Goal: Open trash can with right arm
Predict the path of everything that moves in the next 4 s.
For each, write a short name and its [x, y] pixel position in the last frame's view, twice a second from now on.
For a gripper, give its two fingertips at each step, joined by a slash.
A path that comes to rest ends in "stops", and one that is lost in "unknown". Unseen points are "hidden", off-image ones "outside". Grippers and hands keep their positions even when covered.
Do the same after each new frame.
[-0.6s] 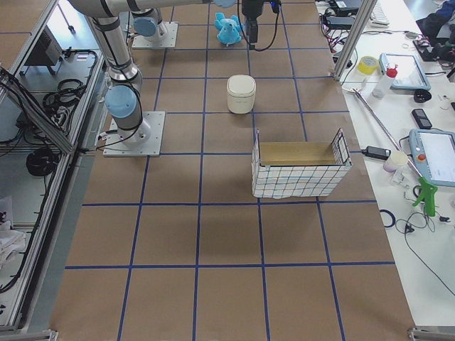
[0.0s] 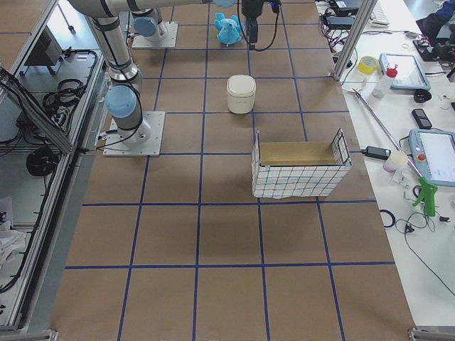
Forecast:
cream trash can lid: [241, 84] [241, 84] [241, 84] [241, 84] [241, 84] [241, 84] [241, 77] [242, 72] [242, 72]
black robot gripper: [252, 49]/[253, 49] [249, 58]/[250, 58] [245, 68]/[247, 68] [242, 75]/[243, 75] [238, 81]/[239, 81] [234, 88]/[235, 88] [248, 72]/[250, 72] [260, 56]/[262, 56] [264, 48]/[265, 48]

